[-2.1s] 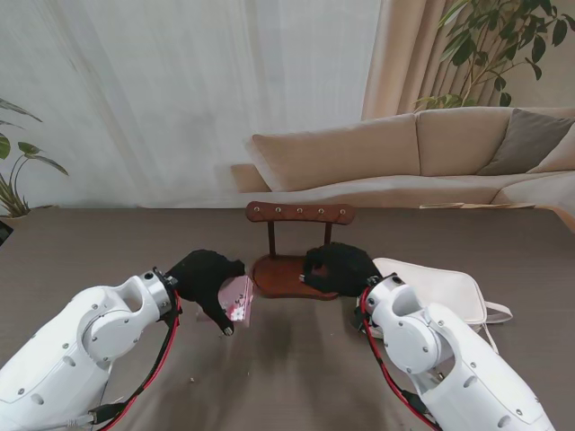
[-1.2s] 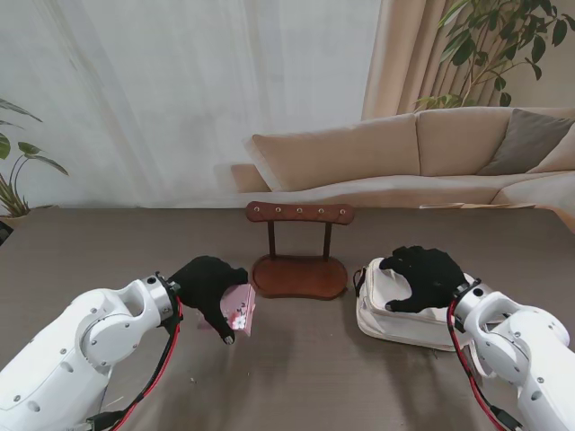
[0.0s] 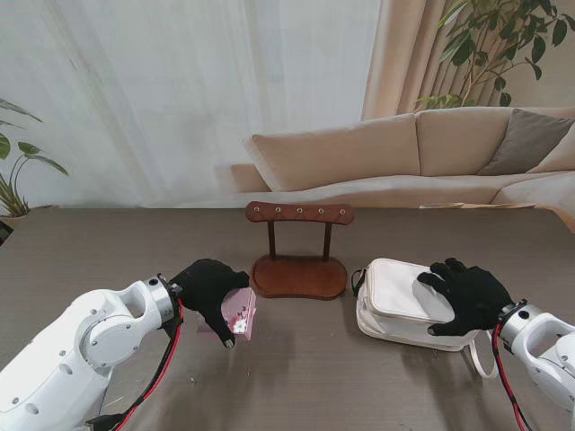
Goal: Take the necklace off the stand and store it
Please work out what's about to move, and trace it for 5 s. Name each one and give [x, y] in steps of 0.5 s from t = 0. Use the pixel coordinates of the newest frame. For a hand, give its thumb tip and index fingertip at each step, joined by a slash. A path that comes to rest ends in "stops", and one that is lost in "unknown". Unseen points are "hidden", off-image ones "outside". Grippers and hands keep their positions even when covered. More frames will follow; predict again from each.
pink floral box: [228, 312] [228, 313] [227, 314] [226, 314] [221, 312] [217, 310] [216, 309] [215, 307] [210, 306] [206, 308] [201, 311]
white zippered cosmetic bag: [420, 304] [420, 304] [420, 304] [419, 304] [416, 306] [413, 307] [412, 309] [410, 315] [394, 329] [371, 332] [346, 329]
left hand: [230, 345]/[248, 280] [231, 347]/[248, 282] [230, 348]/[247, 282] [228, 348]/[246, 282] [224, 346]/[240, 280] [221, 345]/[236, 279] [220, 343]/[234, 277] [219, 341]/[233, 275] [214, 341]/[228, 274] [211, 343]/[224, 276] [205, 346]/[217, 277]
right hand: [429, 330]/[419, 277] [427, 333]/[416, 276] [422, 328]/[410, 277] [418, 325]/[407, 280] [413, 323]/[402, 290] [406, 324]/[392, 298] [407, 321]/[392, 297] [411, 321]/[397, 296] [393, 339]/[378, 315] [367, 338]/[354, 314] [343, 332]/[331, 308]

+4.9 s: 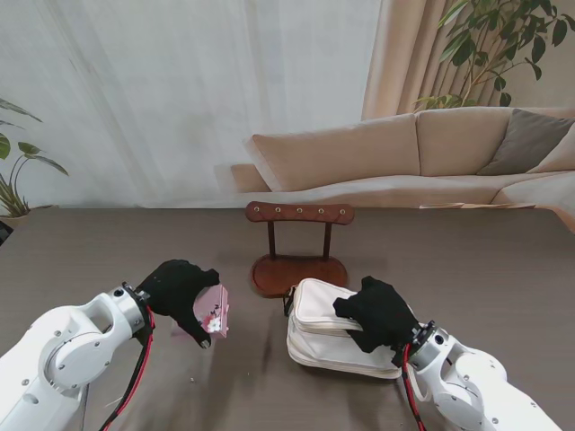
pink floral box: [201, 311] [198, 311] [193, 312] [192, 313] [192, 314] [192, 316] [195, 317] [200, 315] [211, 313] [222, 311] [227, 311]
white zippered cosmetic bag: [350, 329] [328, 332] [308, 334] [300, 336] [300, 340] [299, 342] [299, 339] [300, 332] [301, 325] [299, 322] [300, 320]
left hand: [206, 346]/[218, 277] [202, 346]/[214, 277] [198, 348]/[208, 279] [198, 348]/[207, 280] [198, 349]/[207, 282] [198, 351]/[208, 284] [200, 353]/[211, 285] [205, 352]/[218, 282] [215, 351]/[231, 280] [226, 348]/[243, 277] [231, 349]/[249, 277]
right hand: [348, 331]/[336, 307] [323, 336]/[311, 311] [303, 334]/[292, 309] [289, 342]/[277, 316] [290, 347]/[280, 323] [290, 338]/[283, 316] [288, 303]/[284, 284] [287, 274]/[282, 255] [286, 260]/[284, 241] [288, 255]/[286, 236] [291, 249]/[291, 232]

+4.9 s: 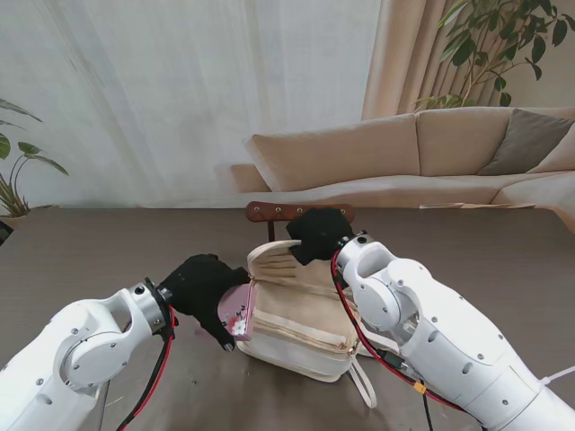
pink floral box: [226, 311] [231, 312] [220, 312] [236, 306] [260, 297] [269, 299] [272, 303] [276, 303] [283, 298] [288, 296] [290, 295]
left hand: [230, 348]/[249, 277] [234, 351]/[252, 279] [221, 353]/[238, 278] [239, 347]/[256, 272] [262, 334]/[279, 264] [271, 334]/[288, 266] [275, 338]/[291, 271] [279, 338]/[294, 271] [285, 333]/[301, 266] [290, 330]/[307, 264] [292, 328]/[311, 266]
right hand: [291, 249]/[290, 232] [291, 251]/[292, 233] [297, 249]/[299, 232] [294, 249]/[298, 233] [287, 257]/[291, 241] [295, 262]/[297, 245] [309, 266]/[307, 247] [317, 265]/[314, 245] [315, 262]/[315, 243] [312, 265]/[314, 246] [312, 267]/[314, 247]

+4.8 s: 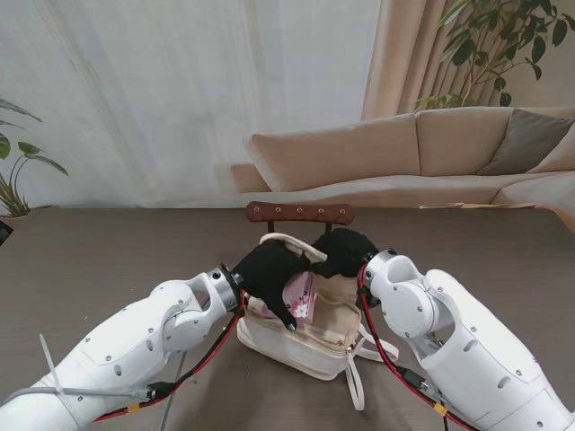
pink floral box: [289, 295] [291, 296] [291, 298] [292, 300] [293, 301] [292, 303] [292, 304] [293, 304] [291, 304] [290, 307] [289, 312]
left hand: [292, 329]/[309, 264] [293, 327]/[314, 268] [293, 326]/[317, 271] [294, 329]/[321, 272] [295, 333]/[325, 272] [295, 333]/[325, 273] [293, 331]/[325, 274] [289, 327]/[319, 272] [281, 314]/[306, 261] [266, 295]/[285, 239] [251, 296]/[262, 250]
right hand: [312, 267]/[314, 247] [312, 268]/[314, 248] [313, 269]/[314, 249] [313, 270]/[314, 250] [313, 272]/[314, 251] [312, 273]/[314, 251] [311, 274]/[313, 253] [311, 275]/[312, 254] [309, 278]/[310, 256] [304, 286]/[303, 263] [295, 301]/[296, 278]

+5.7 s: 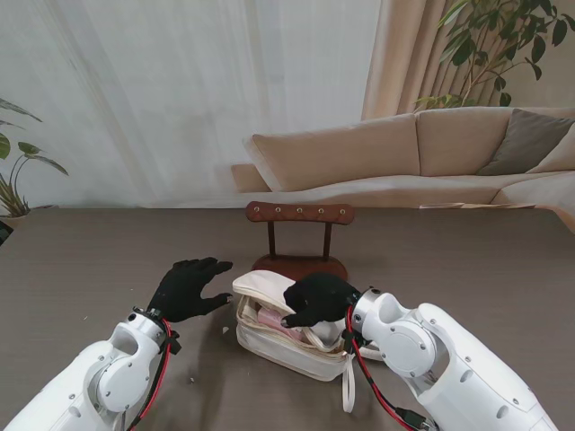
left hand: [230, 298]/[232, 265] [233, 305]/[235, 275] [236, 305]/[245, 276] [237, 303]/[245, 282] [239, 298]/[246, 282] [237, 294]/[240, 286] [231, 295]/[229, 297] [229, 295]/[224, 300] stops
right hand: [283, 322]/[287, 299] [279, 311]/[283, 304] [282, 313]/[285, 306] [283, 312]/[286, 305] [284, 311]/[287, 305] [285, 311]/[287, 304] [285, 311]/[287, 304] [288, 314]/[288, 305] [283, 337]/[277, 312] [273, 352]/[259, 307] [277, 353]/[251, 310]

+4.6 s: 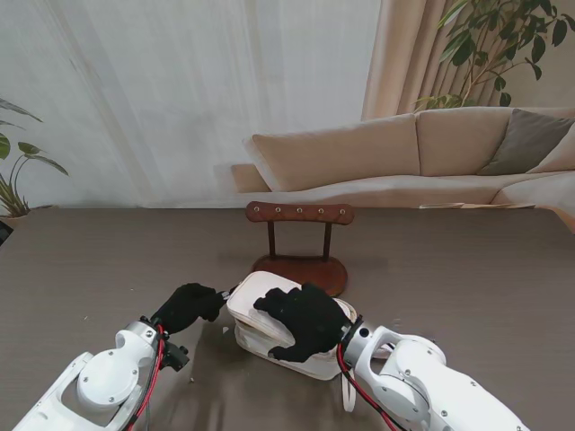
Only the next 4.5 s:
left hand: [228, 295]/[224, 300] [228, 298]/[224, 303] [228, 303]/[223, 308] [225, 308]/[220, 312] [223, 311]/[217, 314] [240, 320]/[234, 324] [264, 330]/[258, 334] [283, 330]/[277, 334] [292, 331]/[286, 336] [294, 333]/[288, 336]
right hand: [270, 354]/[255, 305] [279, 350]/[252, 309] [288, 335]/[258, 303] [292, 329]/[263, 299] [294, 329]/[265, 299] [293, 328]/[265, 298] [292, 326]/[266, 297] [292, 326]/[266, 297] [292, 325]/[267, 297] [300, 338]/[278, 299]

